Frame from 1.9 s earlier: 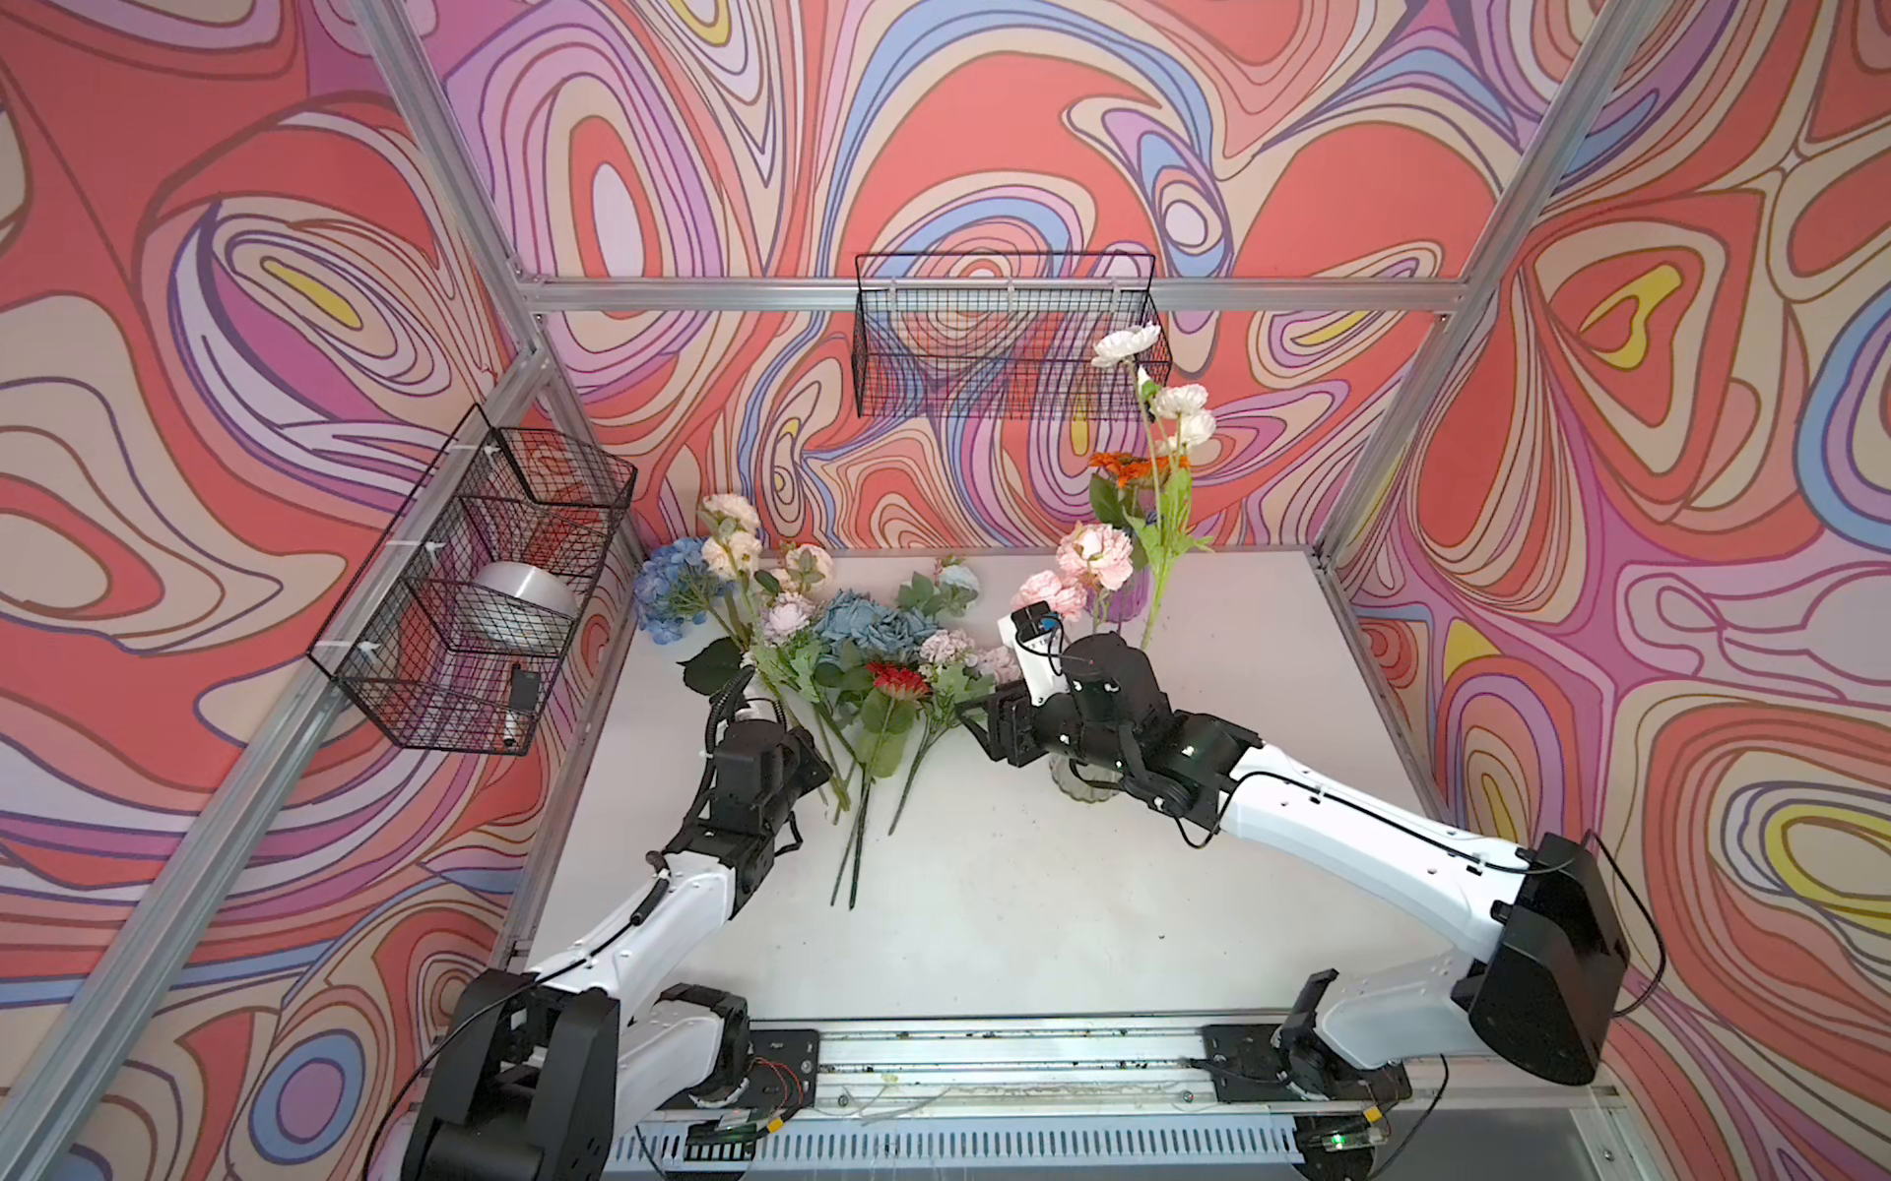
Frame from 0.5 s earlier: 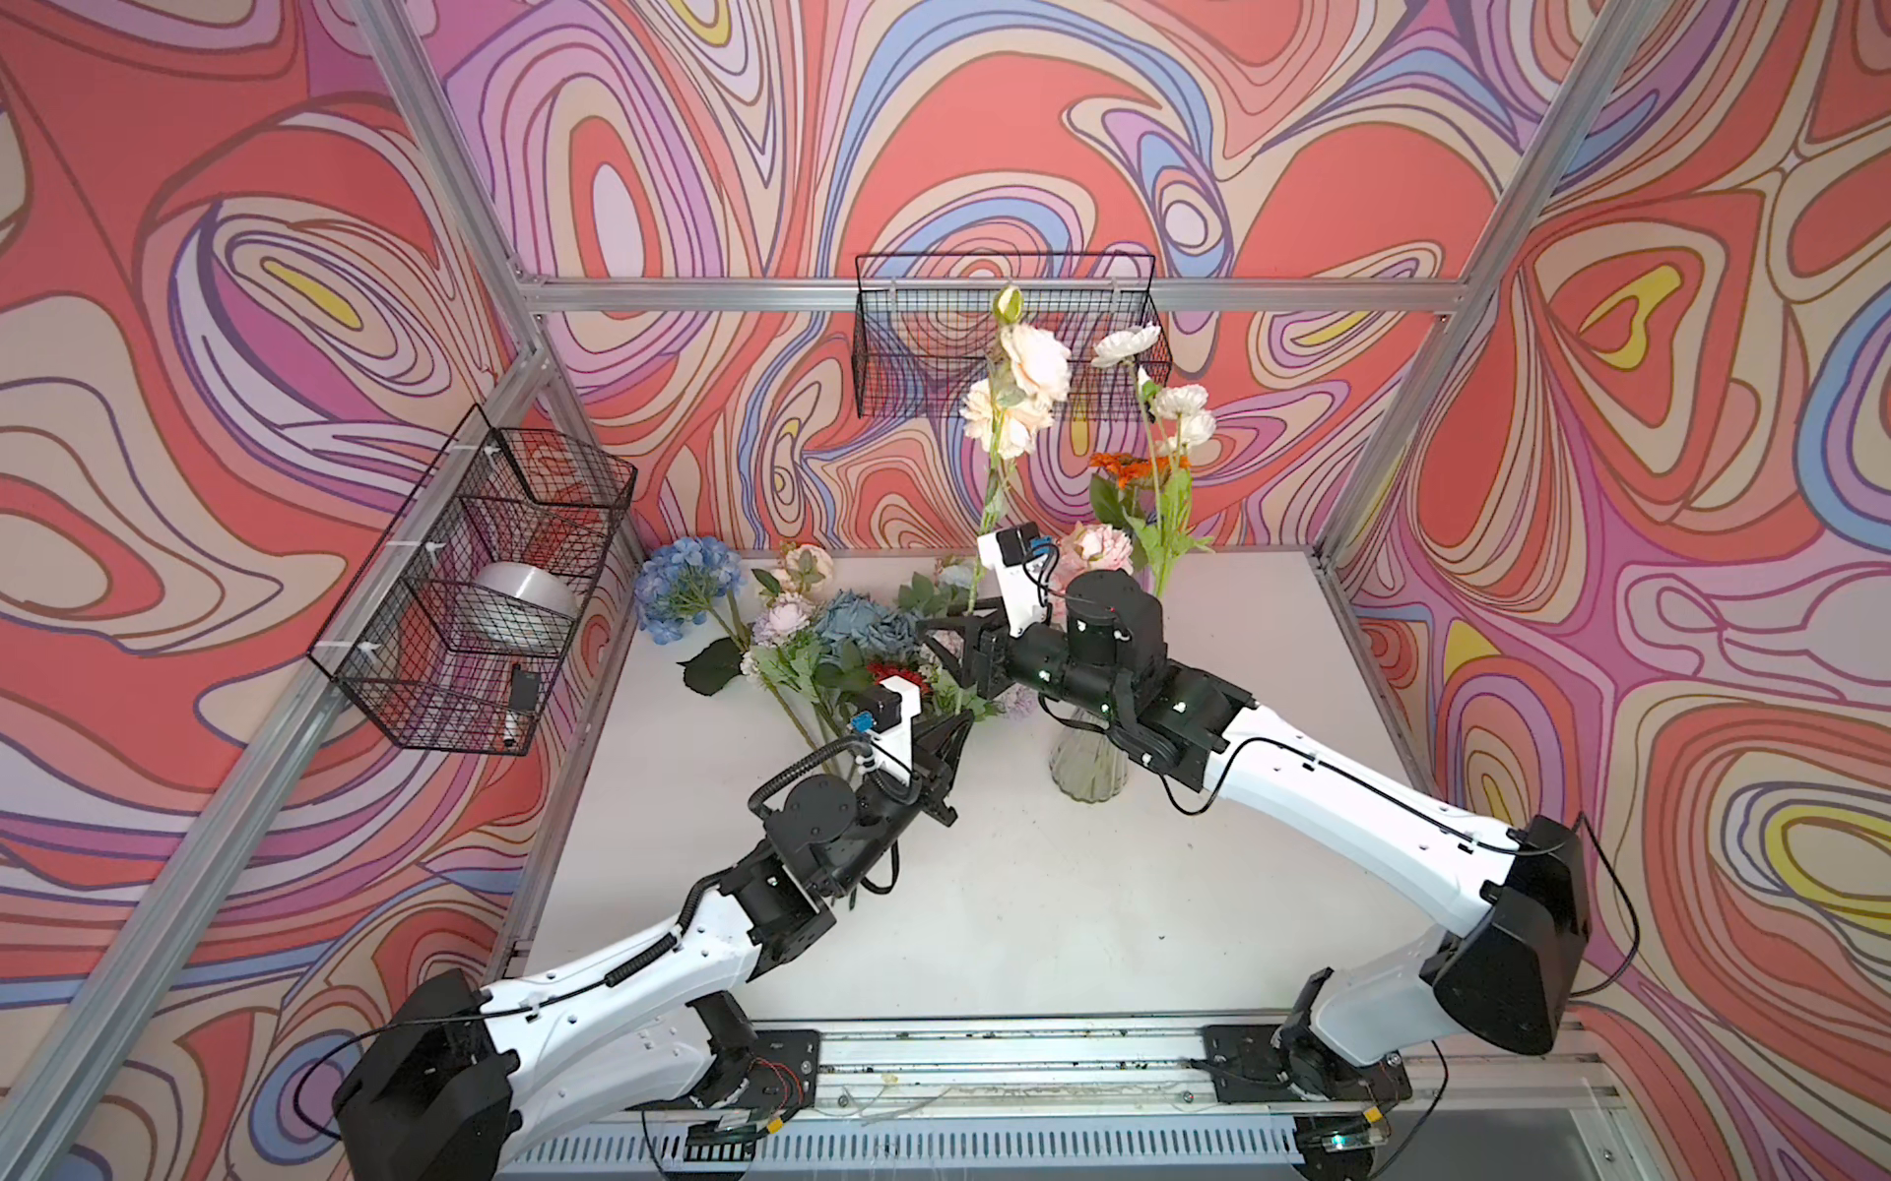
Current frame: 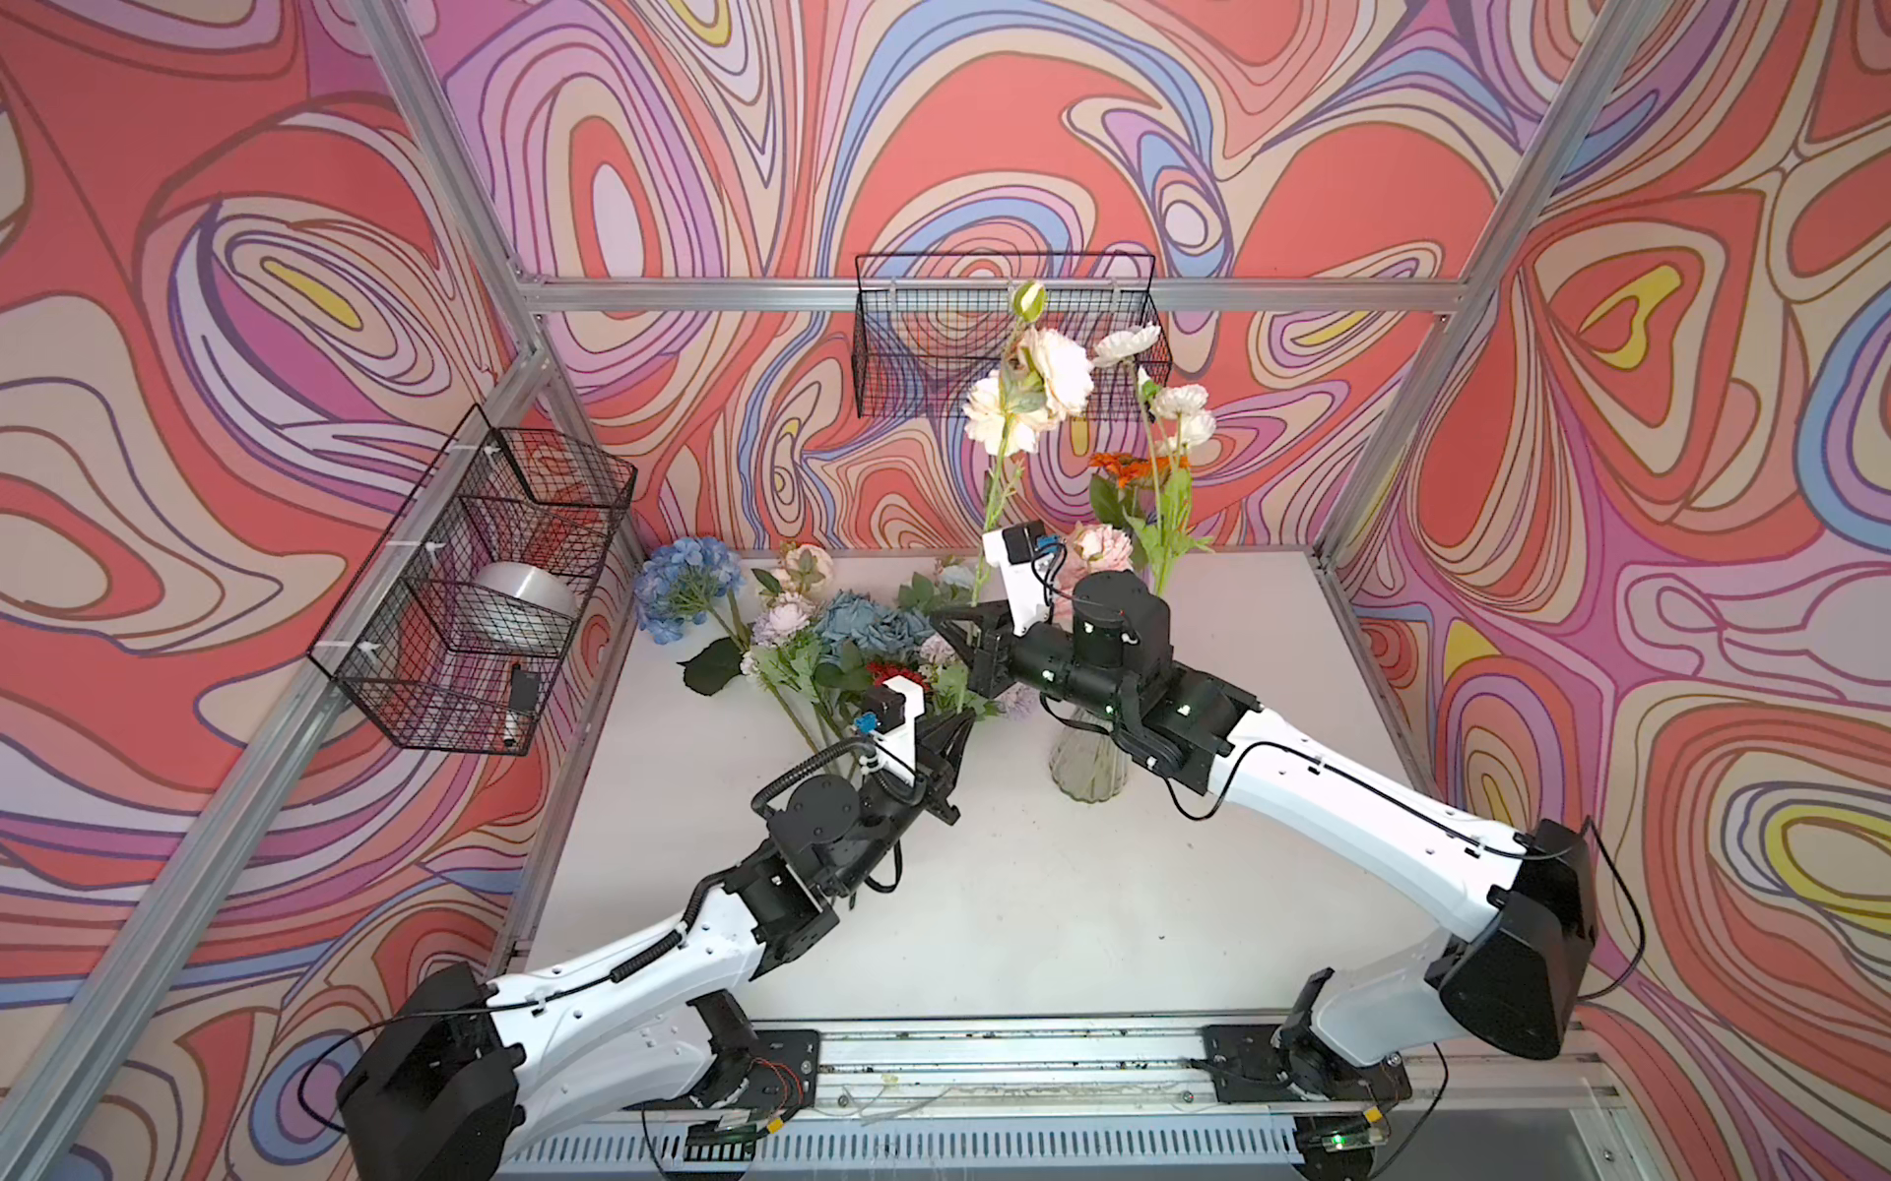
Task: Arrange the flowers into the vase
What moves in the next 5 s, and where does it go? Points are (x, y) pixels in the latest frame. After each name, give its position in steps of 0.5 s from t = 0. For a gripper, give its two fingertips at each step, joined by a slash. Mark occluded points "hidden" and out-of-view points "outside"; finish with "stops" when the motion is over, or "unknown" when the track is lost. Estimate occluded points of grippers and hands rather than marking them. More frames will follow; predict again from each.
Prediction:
cream peony stem: (1008, 472) (1025, 484) (1149, 478) (1206, 443) (1196, 434) (1206, 481) (1188, 534) (1188, 576) (1223, 614) (1236, 635) (1247, 661)
tall white ranunculus stem: (1164, 472) (1164, 472) (1164, 472) (1164, 472) (1164, 472) (1166, 473) (1173, 475) (1179, 478) (1253, 502) (1240, 496) (1232, 490)
orange gerbera: (1123, 511) (1123, 511) (1123, 511) (1123, 511) (1123, 511) (1123, 511) (1126, 514) (1129, 514) (1182, 523) (1176, 520) (1167, 517)
robot's left gripper: (967, 708)/(975, 712) (899, 677)/(970, 695) (890, 697)/(955, 696) (921, 712)/(981, 712) (919, 708)/(979, 708) (918, 709)/(978, 708) (919, 710)/(979, 710) (917, 710)/(978, 709) (873, 691)/(932, 681) (858, 694)/(917, 680) (799, 710)/(851, 686)
robot's right gripper: (932, 616)/(935, 615) (956, 641)/(959, 639) (1066, 642)/(1070, 640) (1133, 590)/(1137, 589) (1147, 523)/(1151, 522) (1124, 606)/(1128, 605) (1118, 648)/(1121, 647) (1106, 656)/(1128, 655) (1103, 682)/(1150, 677) (1101, 698)/(1157, 691) (1051, 732)/(1100, 718)

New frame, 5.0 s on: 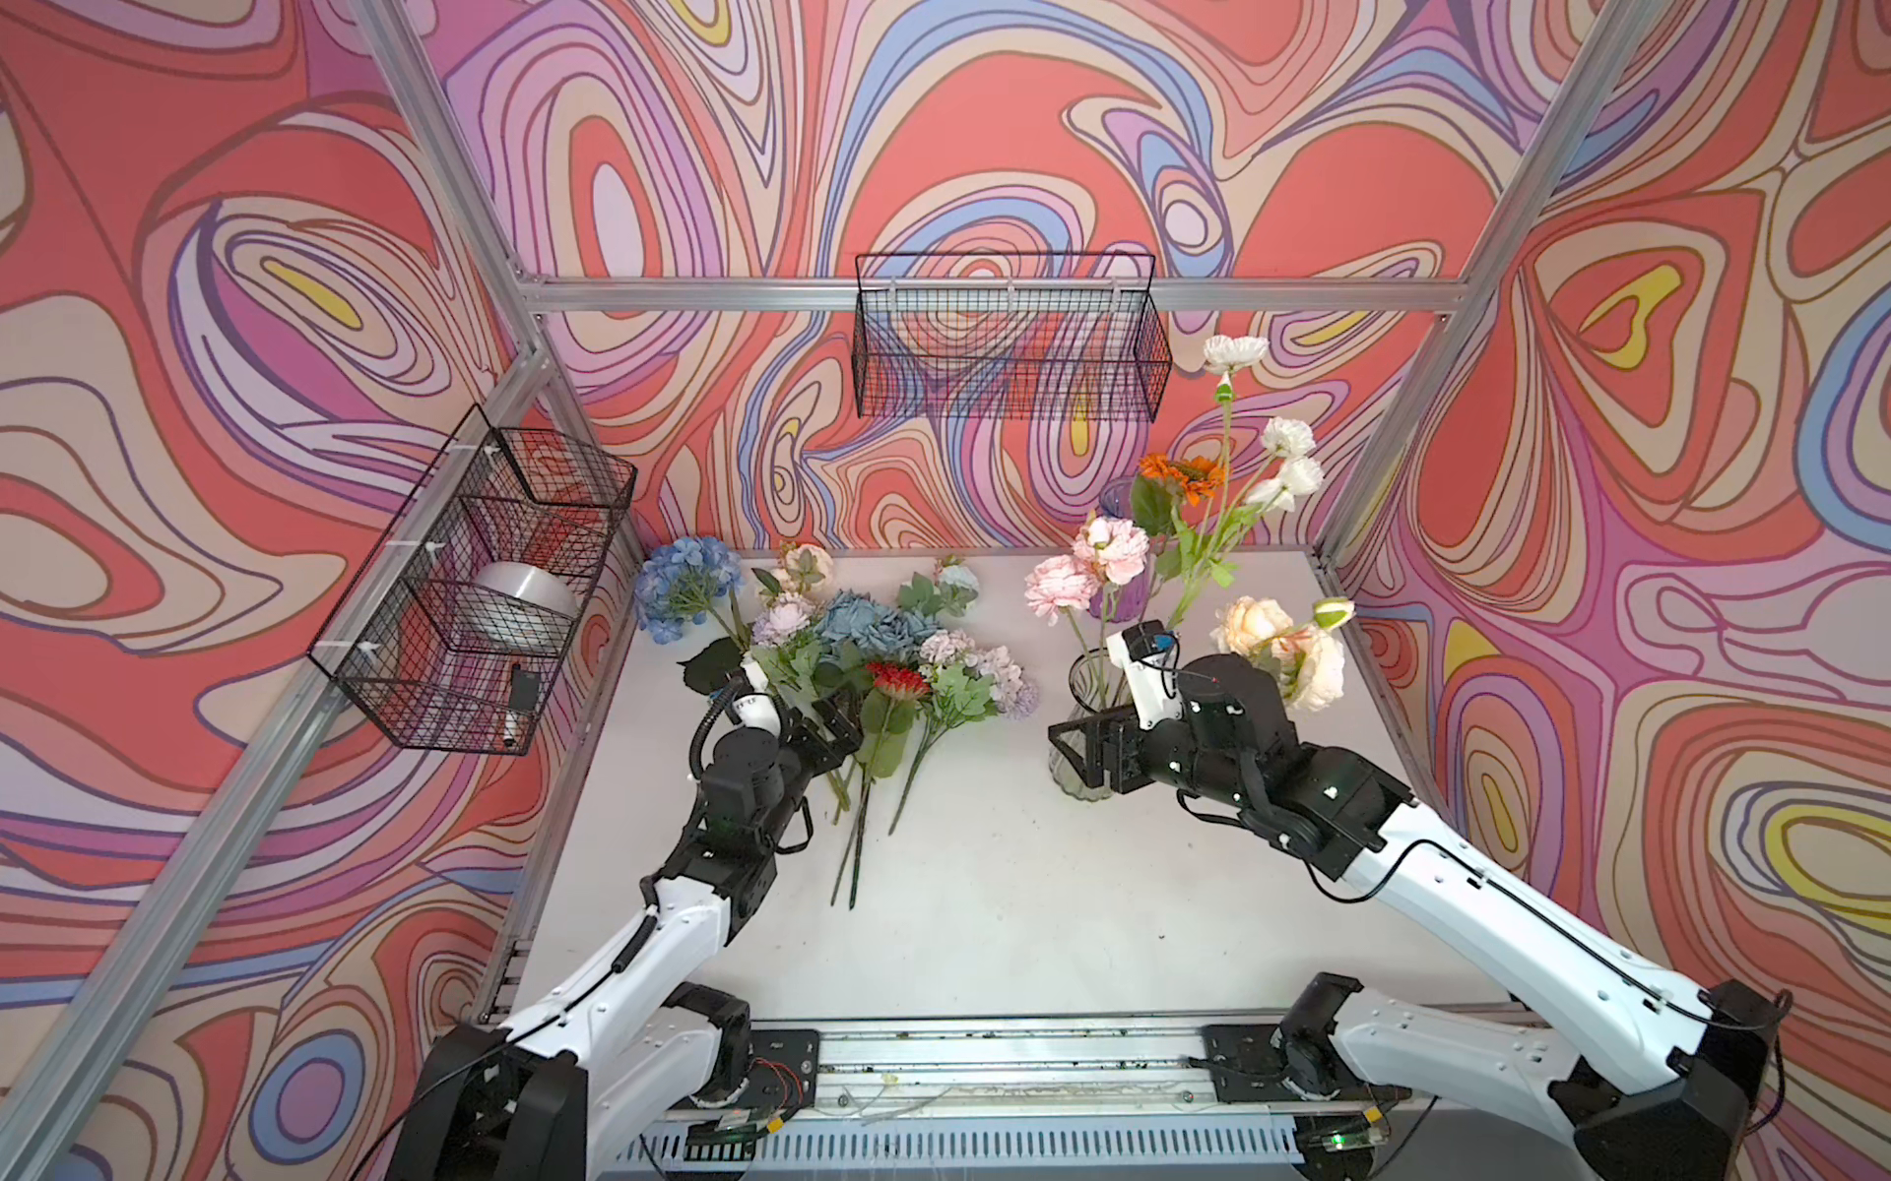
red gerbera: (878, 732) (878, 732) (878, 732) (878, 732) (878, 732) (866, 730) (841, 696) (846, 624) (883, 561) (960, 567) (969, 564)
robot's left gripper: (799, 710)/(851, 686) (809, 772)/(844, 758) (833, 849)/(857, 843) (830, 850)/(850, 845) (832, 846)/(852, 842) (842, 839)/(853, 838) (855, 815)/(858, 815) (863, 737)/(866, 736) (931, 676)/(934, 677) (983, 699)/(987, 700) (987, 701)/(999, 708)
robot's right gripper: (1051, 732)/(1100, 718) (982, 716)/(1028, 702) (969, 705)/(1015, 694) (970, 698)/(1016, 688) (972, 695)/(1018, 685) (979, 685)/(1026, 675) (981, 683)/(1029, 673) (985, 667)/(1033, 654) (955, 625)/(1001, 600) (954, 625)/(977, 612) (962, 624)/(964, 623)

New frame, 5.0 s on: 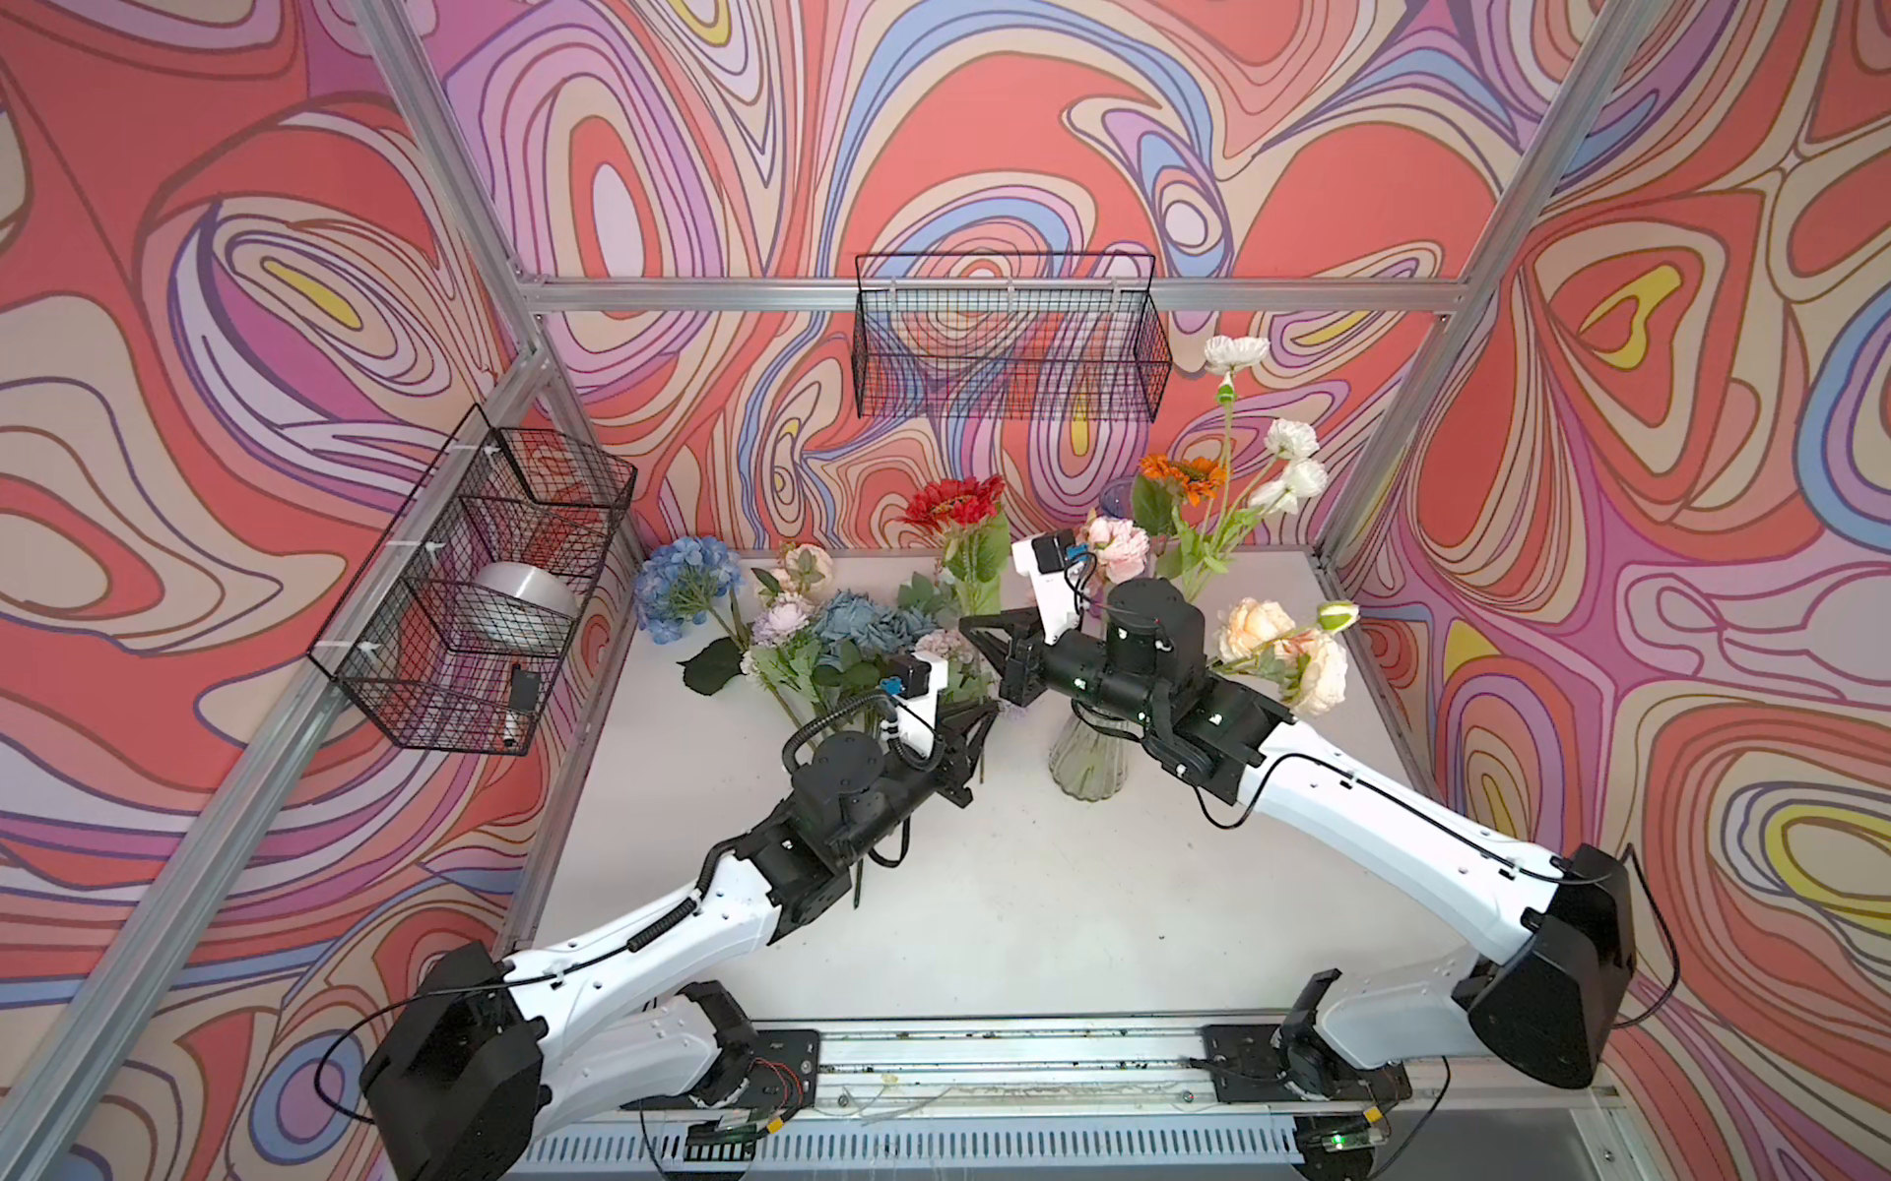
red gerbera: (969, 564) (1037, 552) (1143, 509) (1129, 529) (1129, 603) (1101, 658) stops
robot's left gripper: (987, 701)/(999, 707) (911, 684)/(985, 695) (885, 710)/(952, 701) (904, 718)/(969, 711) (903, 715)/(968, 708) (802, 702)/(860, 675) (789, 737)/(838, 709) (825, 728)/(872, 715) (847, 741)/(887, 739) (858, 760)/(882, 759) (872, 761)/(875, 761)
robot's right gripper: (962, 624)/(964, 623) (1027, 616)/(1030, 614) (1124, 567)/(1128, 566) (1119, 598)/(1123, 598) (1117, 654)/(1125, 653) (1087, 668)/(1142, 660) (1062, 715)/(1111, 701) (1007, 737)/(1049, 721) (999, 729)/(1041, 712) (999, 727)/(1041, 710) (1014, 723)/(1056, 707)

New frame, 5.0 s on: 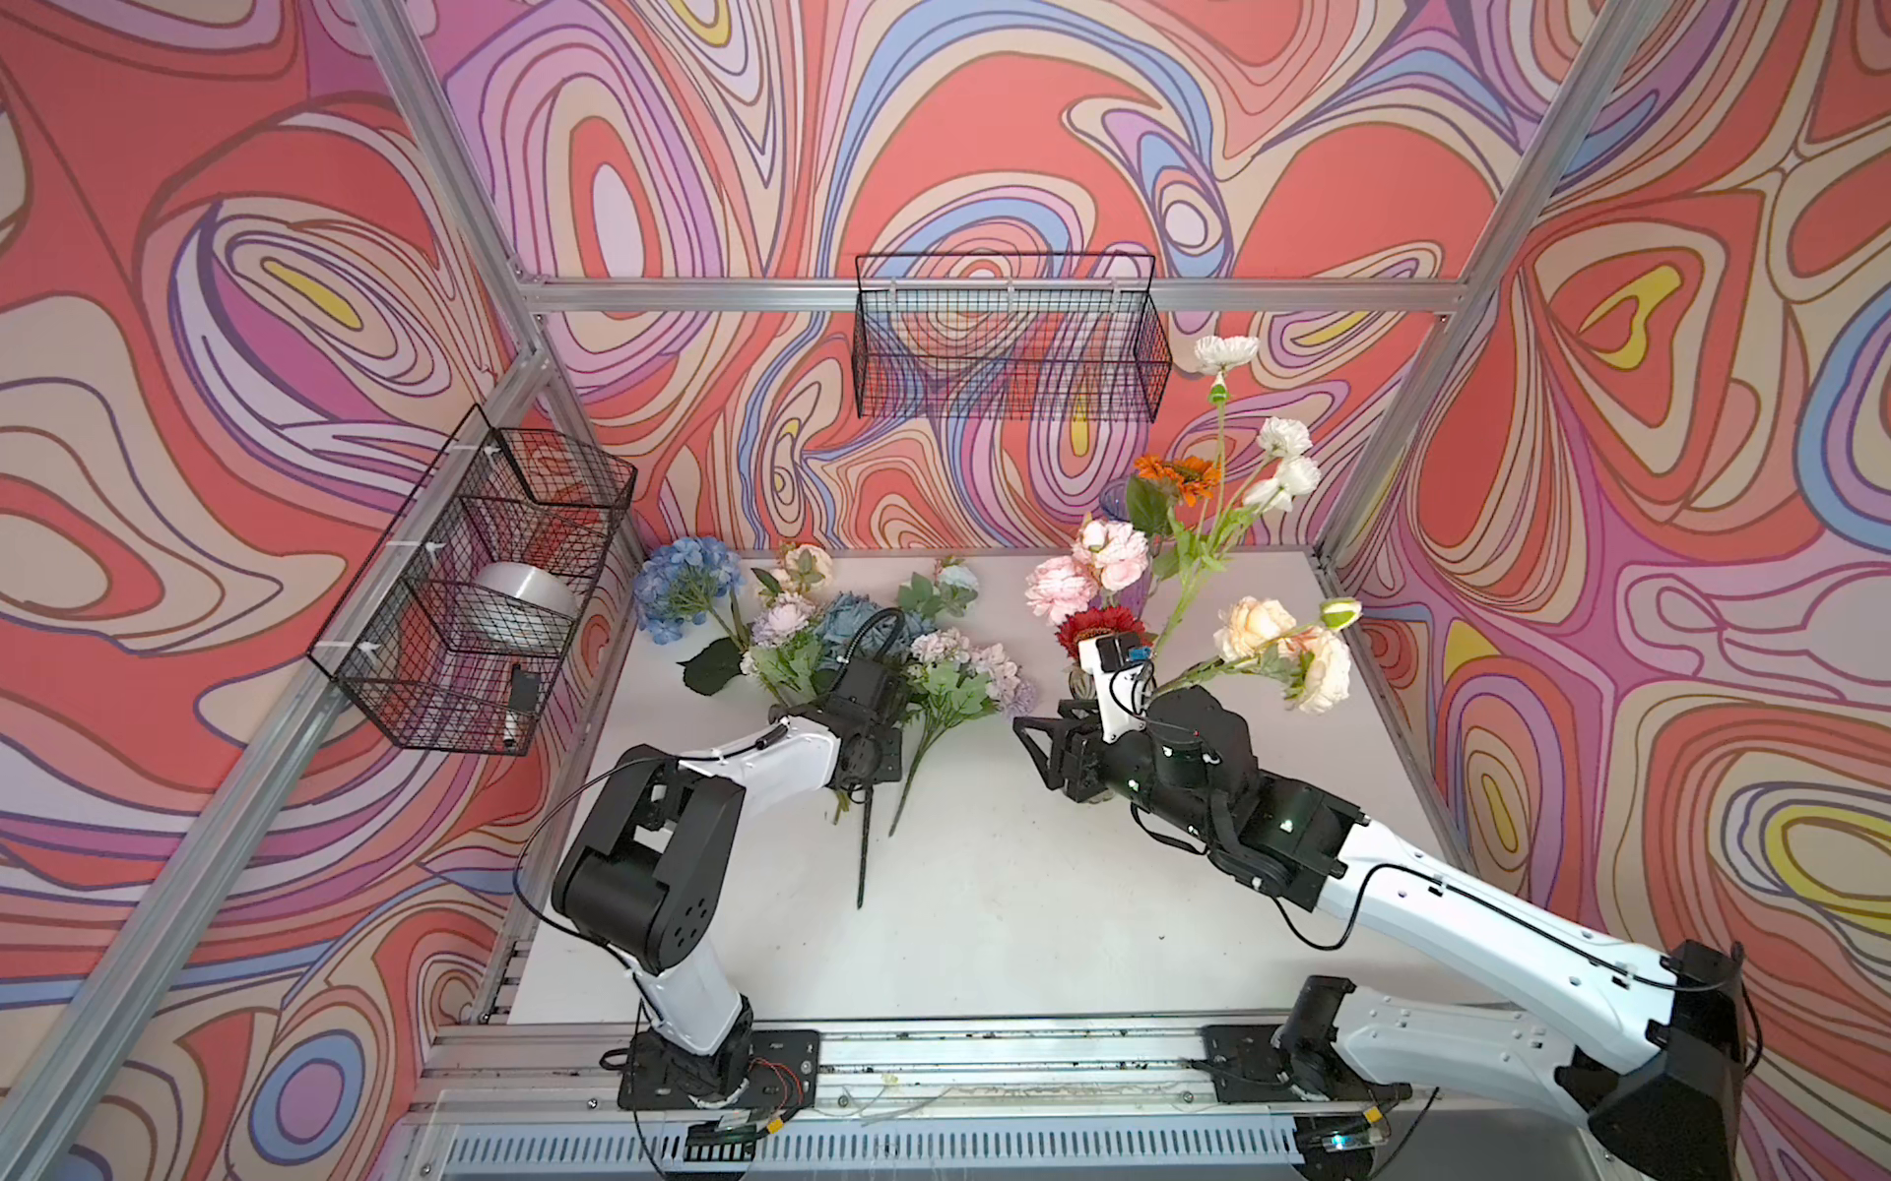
red gerbera: (1102, 661) (1102, 661) (1102, 661) (1103, 661) (1108, 658) (1119, 656) (1135, 655) (1140, 658) hidden hidden (1132, 666)
blue rose bouquet: (869, 679) (862, 646) (832, 581) (846, 521) (915, 488) (987, 467) (1095, 516) (1124, 568) (1101, 614) (1076, 636) (1057, 653)
robot's left gripper: (872, 761)/(875, 761) (870, 736)/(874, 736) (847, 673)/(850, 673) (925, 625)/(929, 625) (996, 582)/(999, 583) (1052, 551)/(1056, 552) (1112, 609)/(1115, 611) (1122, 655)/(1125, 657) (1086, 672)/(1133, 698) (1064, 703)/(1124, 738) (1010, 741)/(1068, 770)
robot's right gripper: (1016, 723)/(1058, 707) (1079, 743)/(1132, 727) (1106, 737)/(1183, 721) (1106, 678)/(1181, 676) (1103, 658)/(1169, 658) (1112, 662)/(1169, 669) (1119, 661)/(1175, 669) (1129, 666)/(1178, 678) (1132, 666)/(1180, 679) (1125, 677)/(1179, 688) (1125, 714)/(1182, 711)

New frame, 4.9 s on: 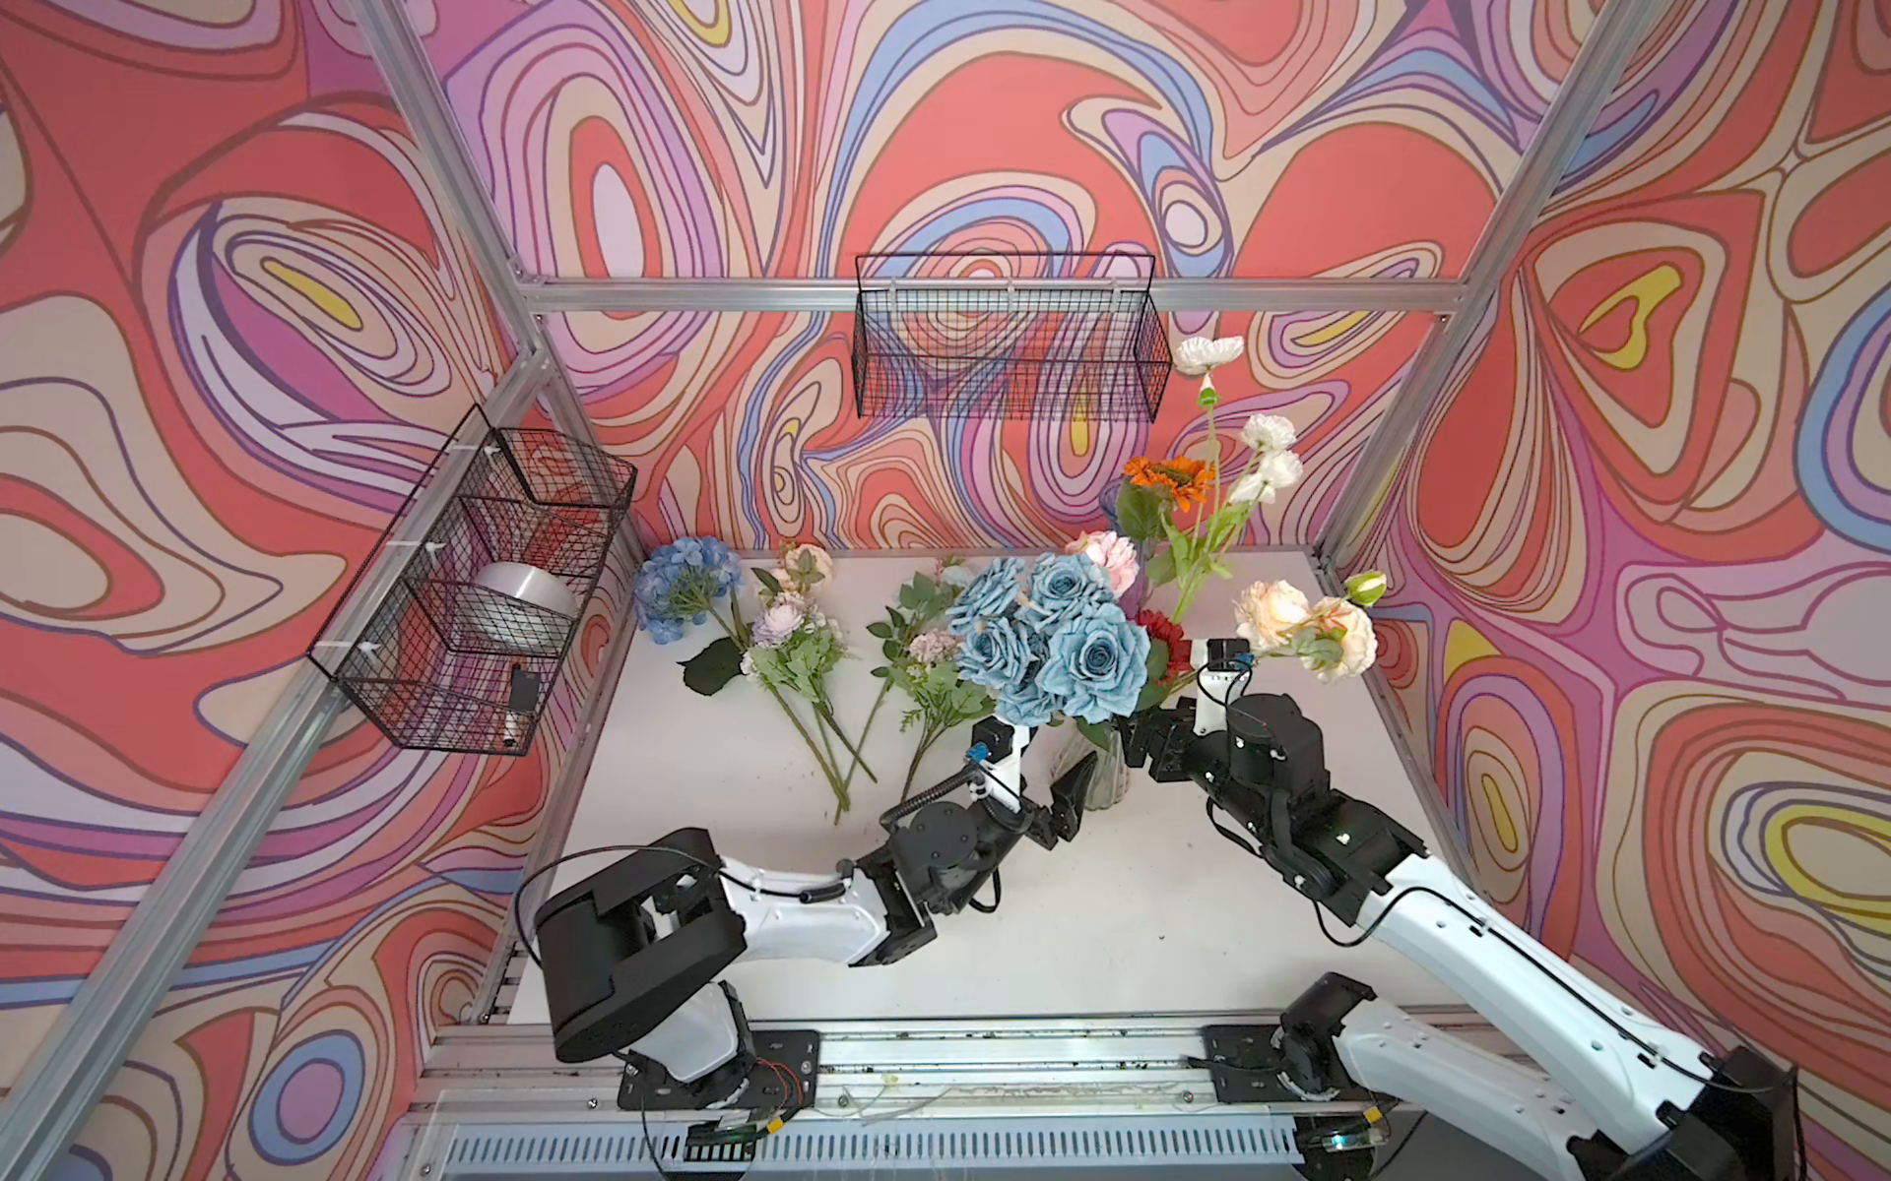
blue rose bouquet: (1058, 653) (1054, 655) (1052, 640) (1077, 616) stops
pale pink and lilac mixed bouquet: (954, 697) (954, 697) (954, 697) (954, 697) (954, 697) (954, 697) (954, 697) (954, 697) (956, 695) (931, 677) (873, 638)
tall white ranunculus stem: (1217, 487) (1217, 487) (1223, 489) (1233, 494) (1259, 508) stops
robot's left gripper: (1039, 725)/(1096, 756) (969, 727)/(1029, 746) (950, 709)/(1009, 723) (819, 694)/(881, 685) (780, 721)/(838, 699) (831, 746)/(883, 735) (887, 737)/(937, 739) (905, 732)/(946, 736) (914, 742)/(936, 744) (922, 746)/(926, 747) (900, 700)/(905, 700)
robot's right gripper: (1117, 703)/(1178, 703) (1106, 734)/(1139, 726) (1078, 692)/(1105, 683) (1094, 673)/(1098, 672) (1089, 687)/(1107, 683) (1095, 706)/(1133, 696) (1100, 756)/(1140, 749) (1101, 753)/(1142, 748) (1099, 755)/(1142, 750) (1095, 747)/(1133, 741) (1075, 737)/(1104, 731)

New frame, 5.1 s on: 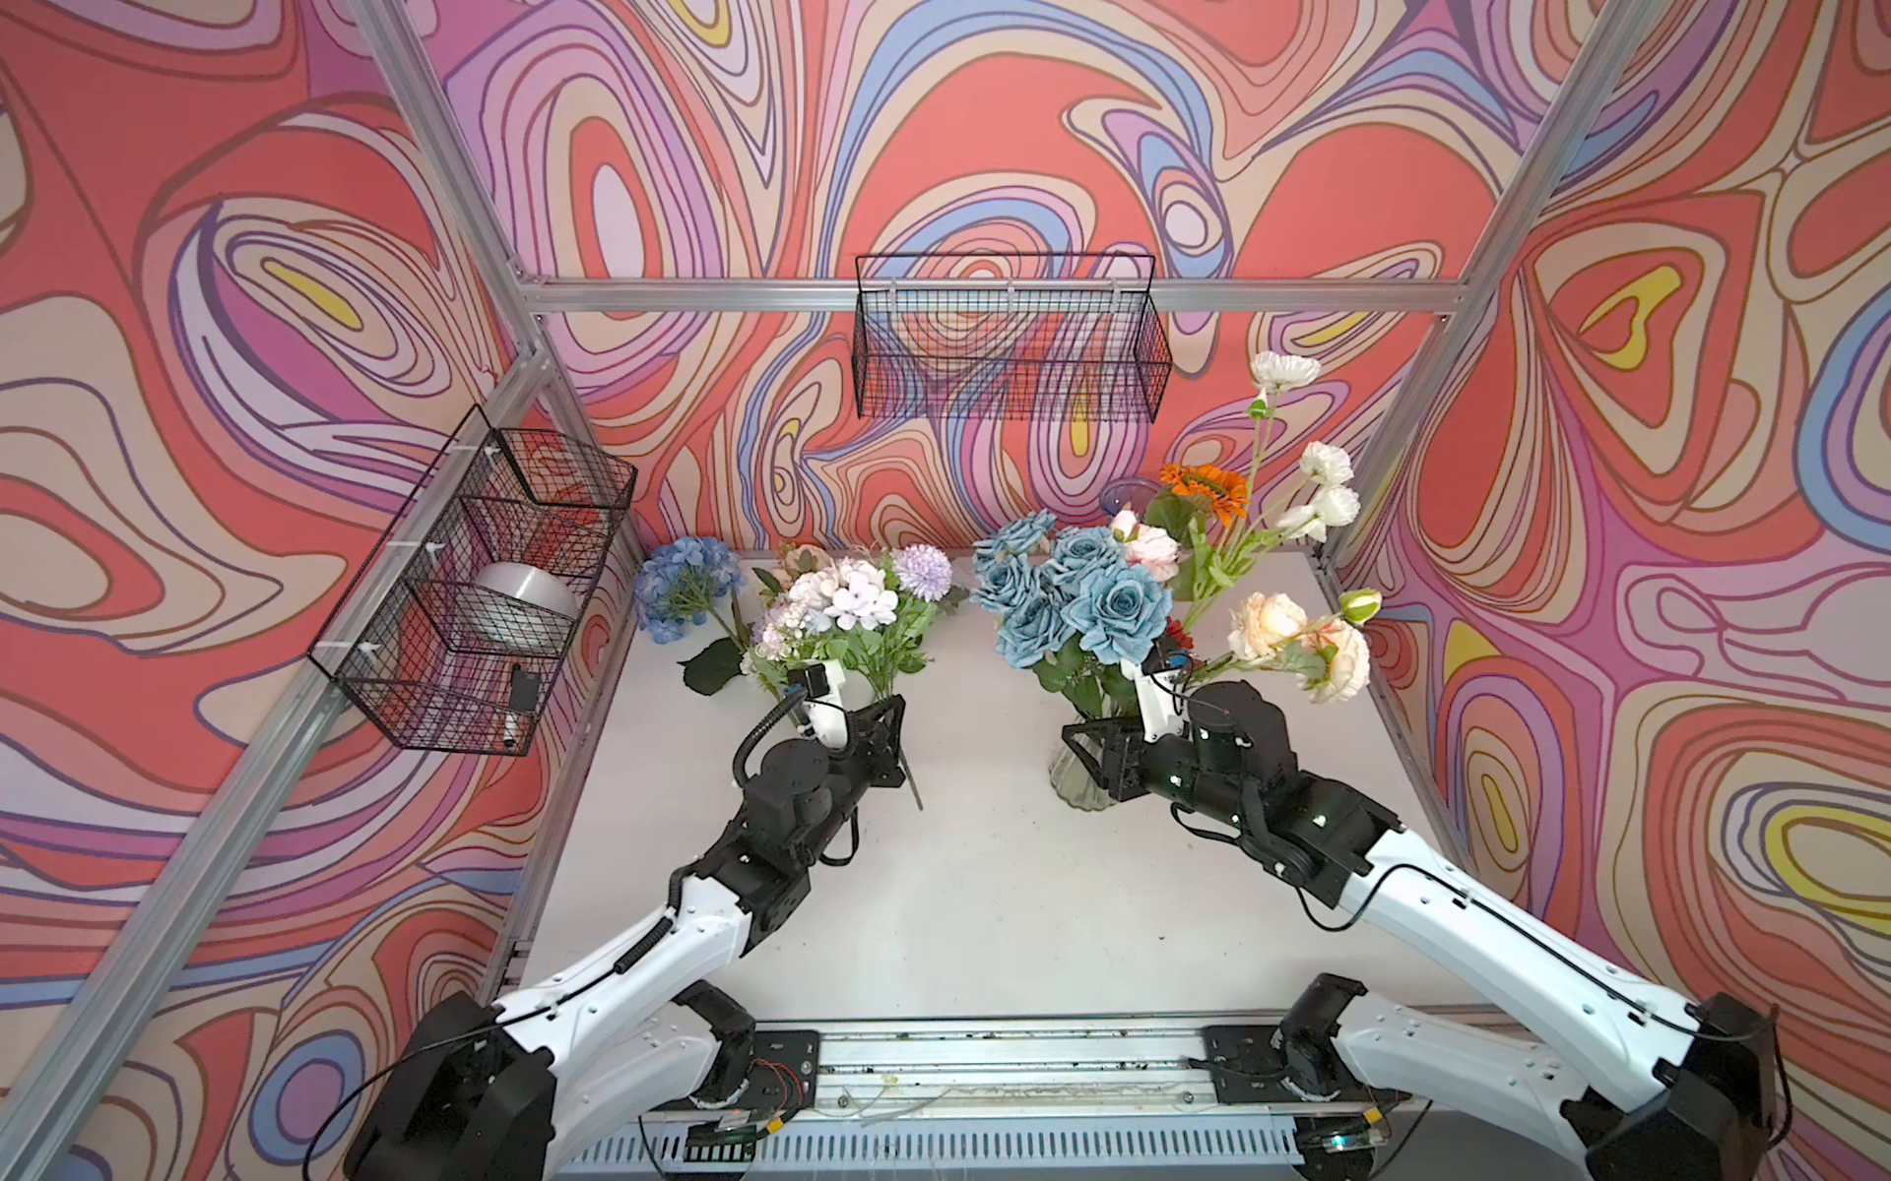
cream peony stem: (1262, 653) (1259, 653) (1242, 683) stops
blue rose bouquet: (1078, 620) (1062, 603) (1063, 589) stops
pale pink and lilac mixed bouquet: (860, 629) (879, 615) (950, 587) (1022, 552) (1072, 555) (1114, 569) (1138, 595) (1136, 618) (1144, 633) (1123, 617) (1102, 614)
tall white ranunculus stem: (1259, 508) (1264, 513) (1303, 539) (1306, 540) (1306, 540) (1314, 546) stops
orange gerbera: (1182, 528) (1185, 528) (1215, 542) (1217, 543) (1217, 543) (1226, 546) stops
robot's left gripper: (898, 699)/(902, 699) (944, 683)/(948, 685) (1009, 653)/(1014, 656) (1064, 613)/(1070, 616) (1097, 610)/(1102, 613) (1121, 610)/(1126, 614) (1133, 638)/(1138, 642) (1099, 656)/(1126, 674) (1081, 653)/(1116, 675) (1091, 661)/(1099, 665) (1093, 661)/(1100, 665)
robot's right gripper: (1063, 731)/(1084, 727) (1042, 665)/(1064, 662) (1055, 635)/(1080, 632) (1055, 659)/(1080, 651) (1070, 760)/(1100, 747) (1124, 769)/(1175, 758) (1108, 740)/(1162, 729) (1105, 729)/(1161, 717) (1106, 725)/(1161, 713) (1100, 711)/(1138, 697) (1079, 664)/(1109, 654)

